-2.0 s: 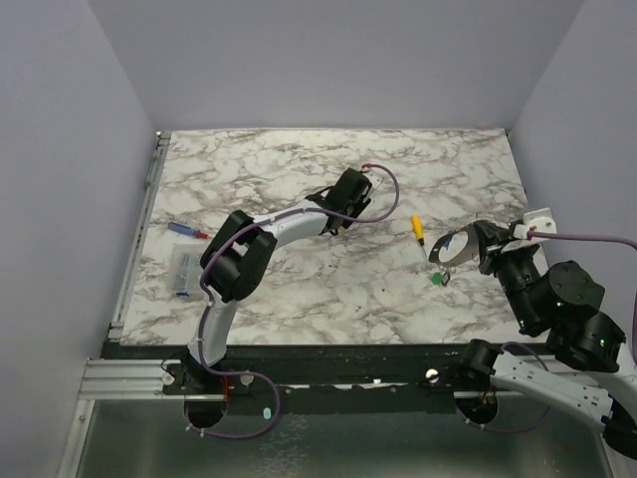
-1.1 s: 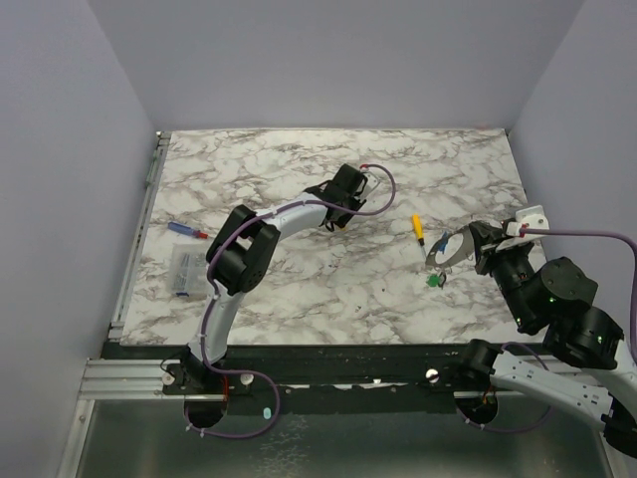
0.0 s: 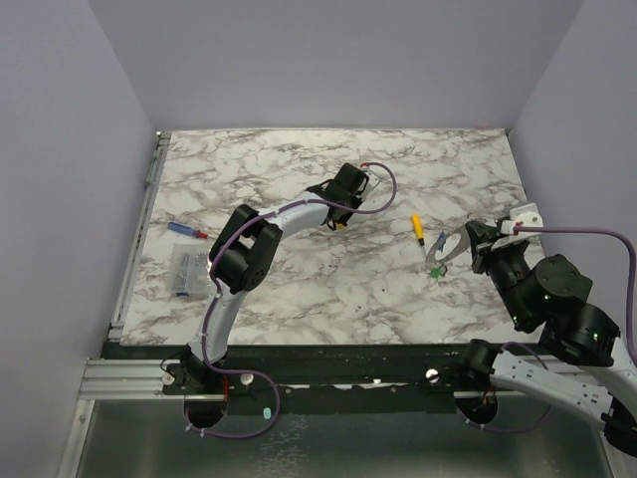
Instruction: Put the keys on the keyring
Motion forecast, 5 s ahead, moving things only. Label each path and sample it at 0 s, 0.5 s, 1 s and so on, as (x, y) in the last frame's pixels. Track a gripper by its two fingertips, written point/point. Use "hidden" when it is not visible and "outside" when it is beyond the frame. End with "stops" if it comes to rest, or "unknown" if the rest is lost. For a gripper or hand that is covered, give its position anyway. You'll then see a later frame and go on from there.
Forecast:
metal keyring with tagged keys: (447, 247) (433, 246) (416, 246) (402, 243) (395, 242) (388, 240) (382, 246) (377, 260) (372, 274) (366, 282) (361, 286)
yellow-tagged key: (340, 226) hidden hidden hidden hidden hidden (328, 213) (332, 227) (336, 241) (340, 252) (344, 261)
robot's left gripper: (341, 214)/(341, 214) (341, 219)/(341, 219) (344, 213)/(344, 213) (338, 200)/(338, 200) (334, 204)/(334, 204) (330, 195)/(330, 195) (330, 201)/(330, 201) (345, 228)/(345, 228) (338, 241)/(338, 241) (343, 253)/(343, 253) (346, 260)/(346, 260)
robot's right gripper: (470, 220)/(470, 220) (457, 220)/(457, 220) (436, 219)/(436, 219) (417, 214)/(417, 214) (403, 215)/(403, 215) (402, 209)/(402, 209) (393, 216)/(393, 216) (375, 240)/(375, 240) (373, 255)/(373, 255) (372, 262)/(372, 262) (368, 270)/(368, 270)

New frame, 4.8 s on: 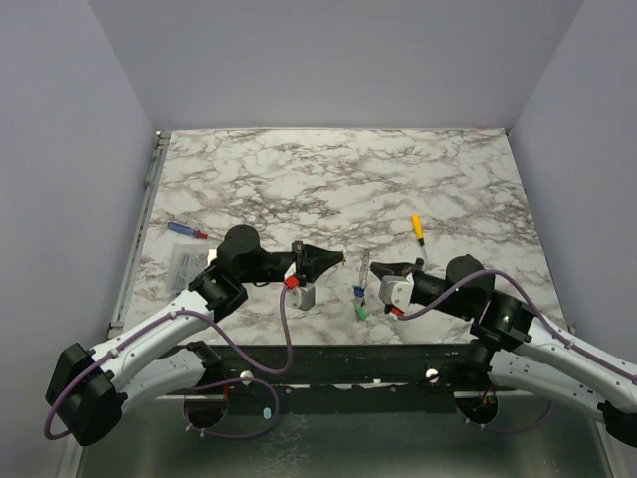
metal keyring with tagged keys: (362, 283) (359, 290) stops
yellow-tagged key: (342, 258) (347, 265) (349, 272) (350, 277) stops
robot's left gripper: (344, 257)/(344, 257) (348, 264)/(348, 264) (352, 271)/(352, 271) (353, 279)/(353, 279) (353, 279)/(353, 279) (354, 281)/(354, 281) (354, 281)/(354, 281) (354, 280)/(354, 280) (354, 280)/(354, 280) (354, 278)/(354, 278) (354, 274)/(353, 280)
robot's right gripper: (370, 265)/(370, 265) (364, 275)/(364, 275) (362, 275)/(362, 275) (363, 275)/(363, 275) (362, 276)/(362, 276) (362, 277)/(362, 277) (362, 277)/(362, 277) (363, 275)/(363, 275) stops

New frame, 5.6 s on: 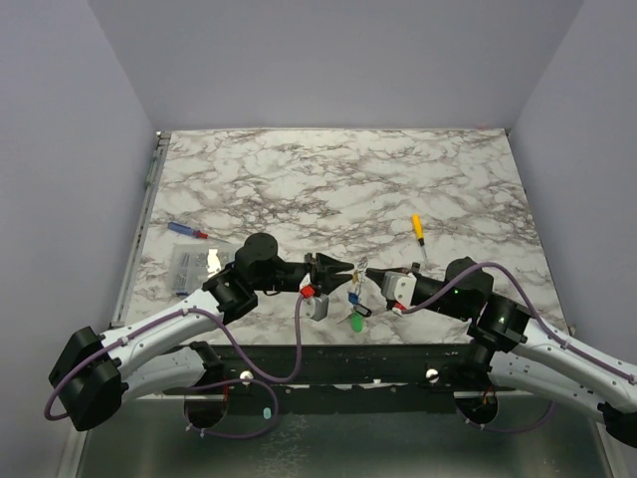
metal keyring with tagged keys: (359, 291) (360, 288) (361, 286) (361, 284) (361, 284) (361, 285) (361, 285) (358, 283) (354, 277) stops
yellow-tagged key: (355, 277) (357, 276) (359, 274) (360, 273) (360, 274) (360, 274) (360, 273) (357, 267) (350, 260) stops
robot's left gripper: (355, 268)/(354, 276) (359, 259)/(359, 269) (357, 257)/(358, 268) (361, 264)/(361, 272) (363, 261)/(363, 269) (364, 261)/(364, 268) (365, 264)/(365, 264) (362, 255)/(362, 255) (352, 251)/(352, 251) stops
robot's right gripper: (366, 271)/(366, 271) (366, 267)/(366, 267) (368, 265)/(368, 265) (368, 265)/(368, 265) (367, 265)/(367, 265) (367, 265)/(367, 265) (367, 265)/(367, 265) (363, 272)/(367, 258) (356, 261)/(361, 243) (353, 259)/(357, 245) (353, 260)/(357, 248)

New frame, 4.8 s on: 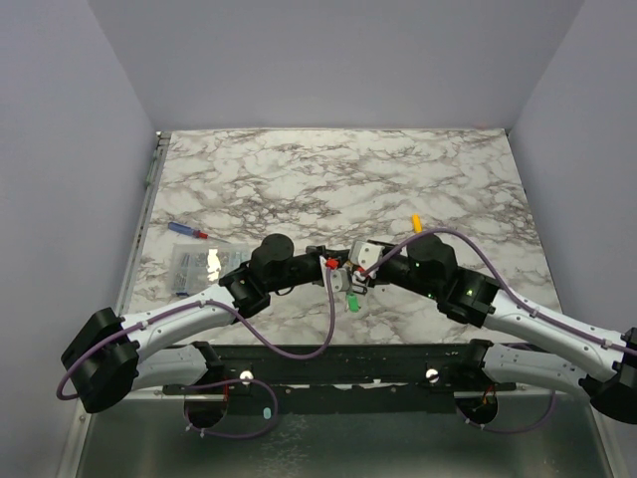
robot's right gripper: (352, 258)/(355, 246) (354, 257)/(356, 250) (354, 256)/(356, 250) (357, 256)/(360, 247) (358, 254)/(361, 247) stops

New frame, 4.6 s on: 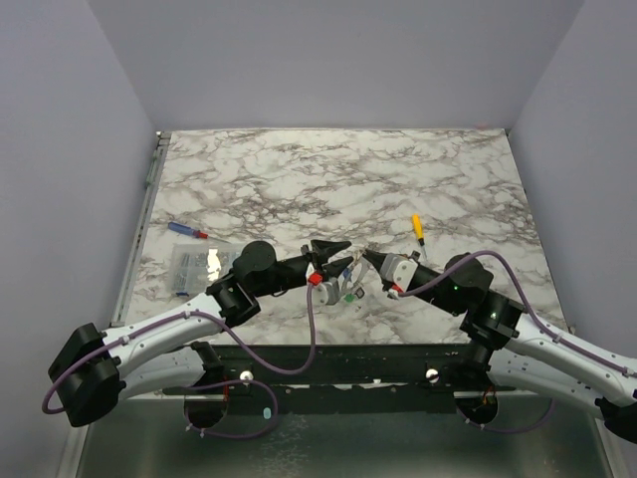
yellow-tagged key: (355, 259) (356, 258) (356, 255) (356, 252) (356, 249) (354, 244) (354, 248) (354, 257) (355, 266) (352, 268) (349, 264)
robot's left gripper: (352, 245)/(354, 258) (355, 246)/(357, 256) (356, 249)/(358, 256) (357, 252)/(357, 252) (358, 253)/(358, 253) (358, 250)/(358, 250) (352, 243)/(355, 256) (353, 256)/(354, 270) (355, 261)/(355, 271) (356, 266)/(356, 266) (351, 255)/(351, 255)
robot's right gripper: (364, 252)/(364, 252) (362, 252)/(362, 252) (361, 254)/(361, 254) (360, 256)/(360, 256) (358, 255)/(358, 255) (356, 251)/(356, 251) (361, 255)/(361, 255) (359, 265)/(359, 265) (356, 268)/(356, 268) (356, 268)/(357, 266) (360, 264)/(364, 249)

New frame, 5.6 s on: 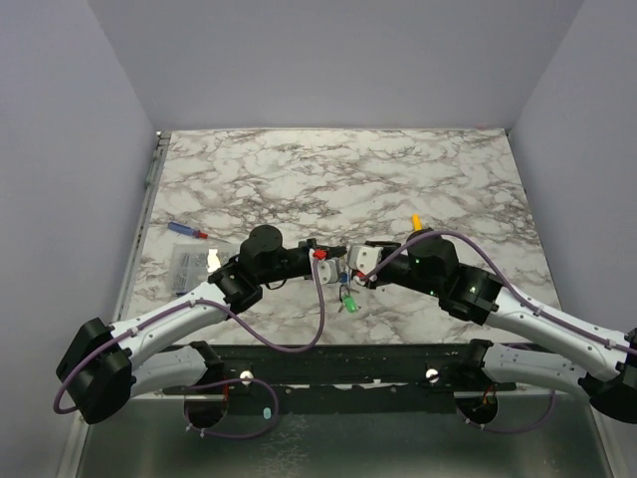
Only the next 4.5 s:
metal keyring with tagged keys: (347, 278) (347, 278) (347, 278) (349, 275) (352, 269) stops
robot's left gripper: (347, 250)/(347, 250) (348, 250)/(348, 250) (348, 251)/(348, 251) (346, 246)/(347, 254) (336, 227)/(340, 244) (344, 237)/(346, 251) (349, 241)/(350, 249) (351, 243)/(352, 249) (352, 242)/(354, 256) (354, 249)/(354, 251)
robot's right gripper: (352, 260)/(355, 246) (349, 259)/(351, 249) (348, 252)/(348, 251) (349, 252)/(349, 252) (358, 244)/(358, 244) stops

